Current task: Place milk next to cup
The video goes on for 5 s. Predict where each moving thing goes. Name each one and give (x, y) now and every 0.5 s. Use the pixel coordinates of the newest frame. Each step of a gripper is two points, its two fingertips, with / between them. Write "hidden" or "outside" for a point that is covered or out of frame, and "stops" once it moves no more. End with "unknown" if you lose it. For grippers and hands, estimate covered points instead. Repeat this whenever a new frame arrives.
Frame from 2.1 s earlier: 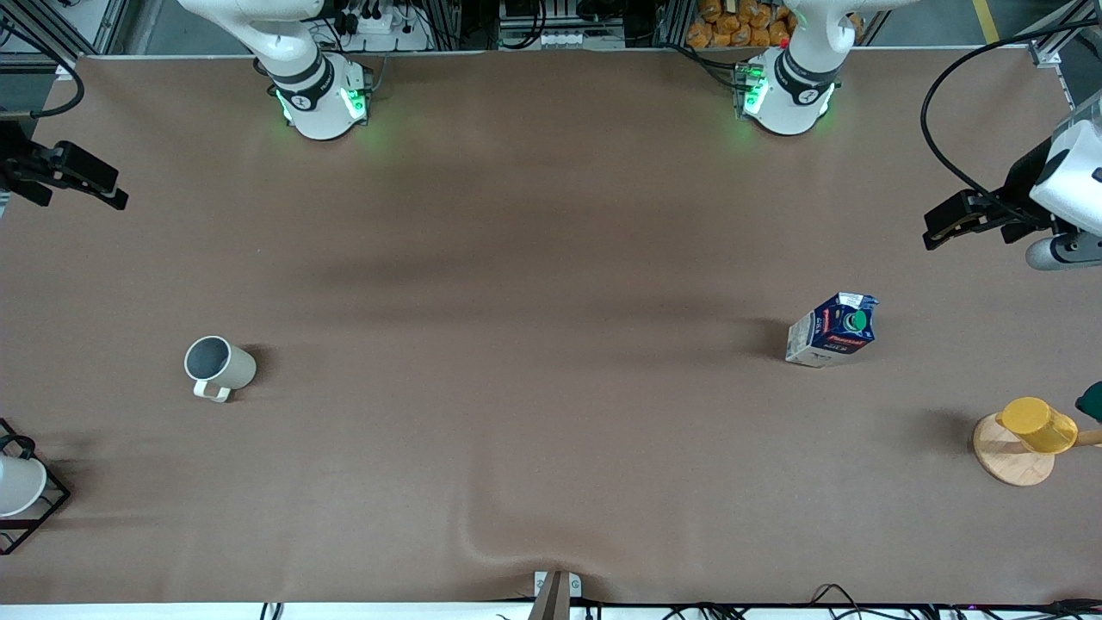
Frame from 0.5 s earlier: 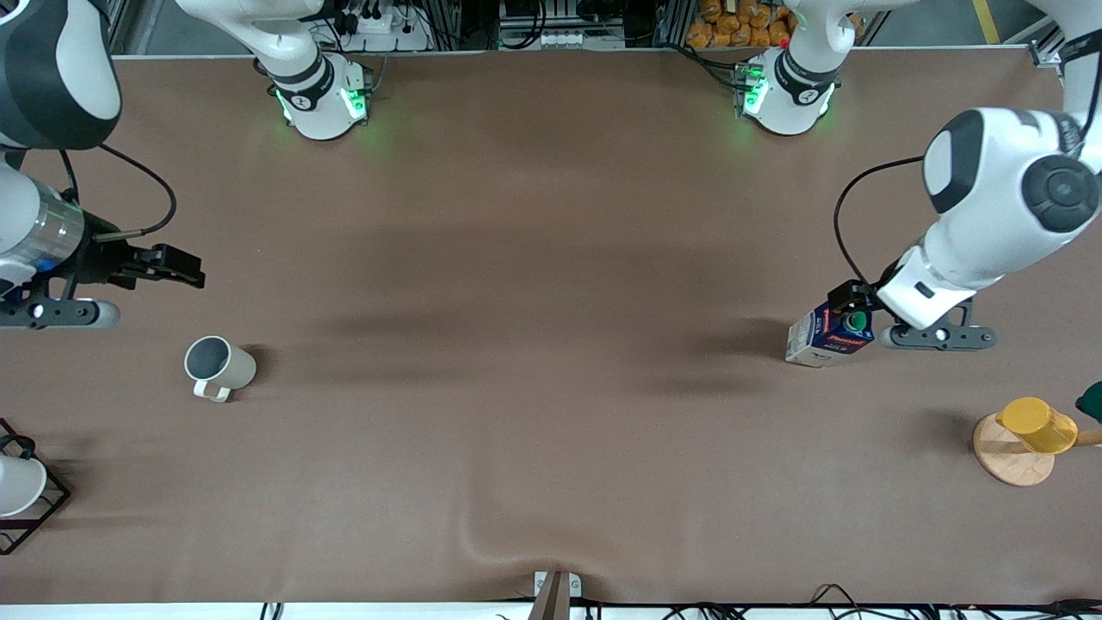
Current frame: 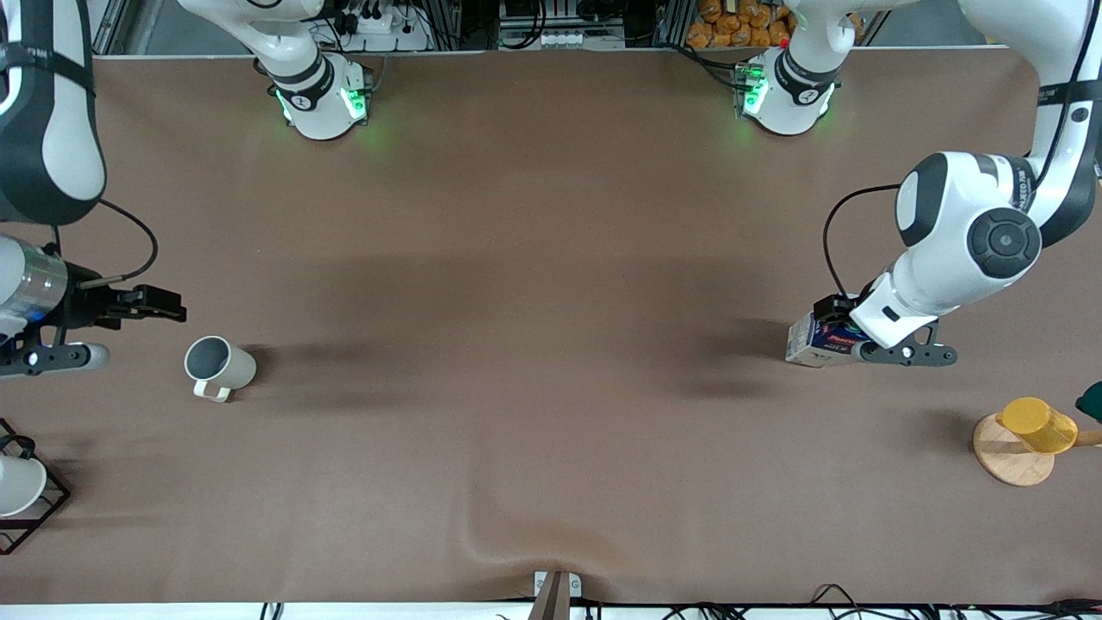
light grey cup with handle: (219, 367) (219, 367) (219, 367) (219, 367) (219, 367) (219, 368) (221, 371) (246, 392) (331, 411) (463, 406) (532, 386)
robot's left gripper: (824, 322)/(879, 325) (823, 324)/(868, 327) (836, 328)/(859, 330) (856, 314)/(881, 316) stops
robot's right gripper: (122, 321)/(182, 315) (135, 347)/(192, 340) (129, 357)/(183, 351) (151, 373)/(197, 360) (204, 361)/(249, 355) (209, 348)/(247, 344) (230, 349)/(235, 348) (230, 371)/(232, 370) (321, 388)/(323, 386) (467, 378)/(468, 375) (531, 356)/(531, 354)

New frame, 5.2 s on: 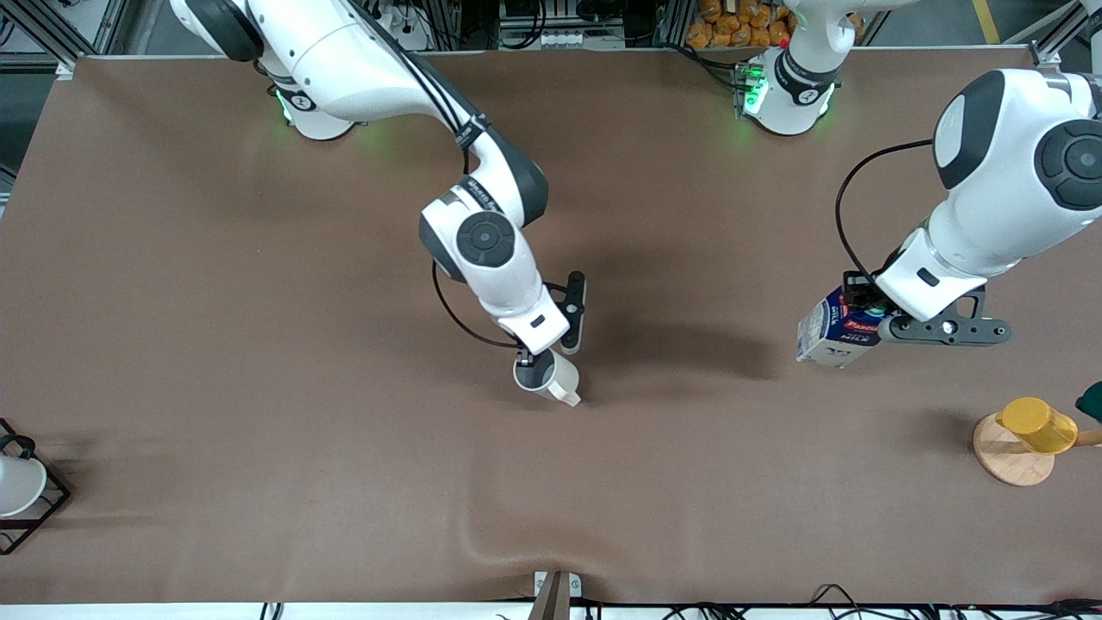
blue and white milk carton: (840, 327) (834, 319) (823, 308) (764, 298) (701, 288) (636, 278) (581, 272) (561, 280) stops
light grey cup with handle: (548, 377) (554, 361) (546, 348) stops
robot's left gripper: (853, 309)/(880, 311) (848, 304)/(874, 304) (836, 295)/(862, 294) (769, 283)/(794, 281) (686, 276)/(710, 273) (613, 257)/(636, 257) (566, 258)/(589, 257) (549, 273)/(570, 272) (544, 275)/(565, 274) (531, 278)/(577, 275) (550, 269)/(608, 263)
robot's right gripper: (539, 350)/(539, 347) (550, 336)/(550, 334) (543, 321)/(546, 314) (528, 344)/(551, 311) (396, 373)/(444, 338) (260, 357)/(321, 332) (169, 313)/(236, 296) (117, 281)/(181, 272) (94, 244)/(159, 243) (76, 233)/(142, 234) (58, 230)/(126, 230)

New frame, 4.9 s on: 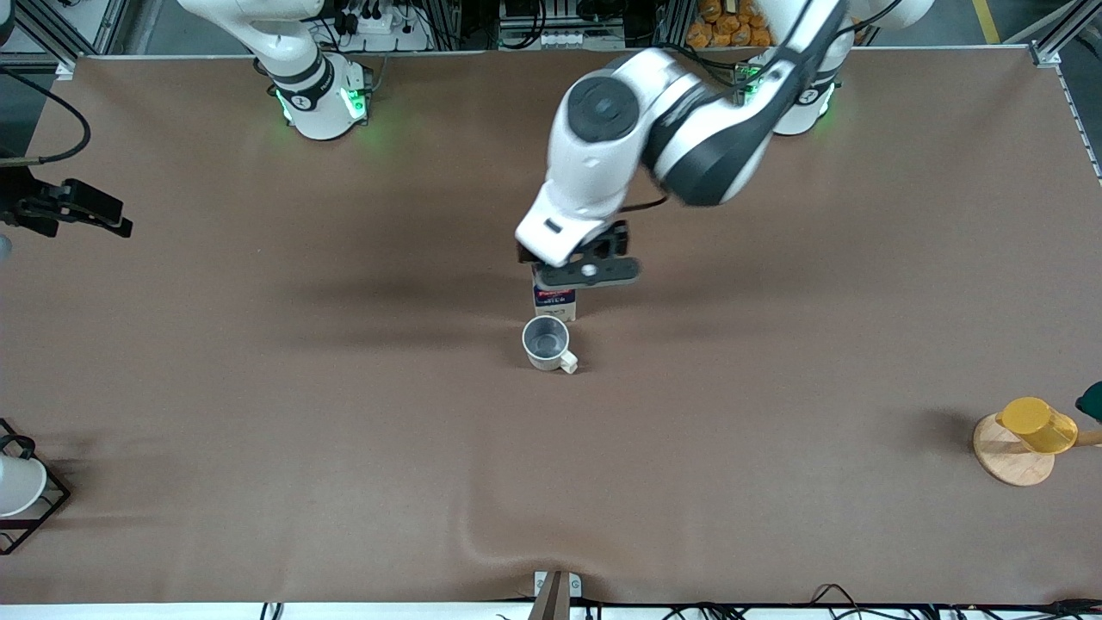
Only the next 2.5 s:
robot's left gripper: (540, 268)/(596, 263) (743, 307)/(805, 288) (879, 305)/(945, 292) (926, 240)/(1001, 232) (934, 208)/(1009, 202) (939, 202)/(1015, 198)

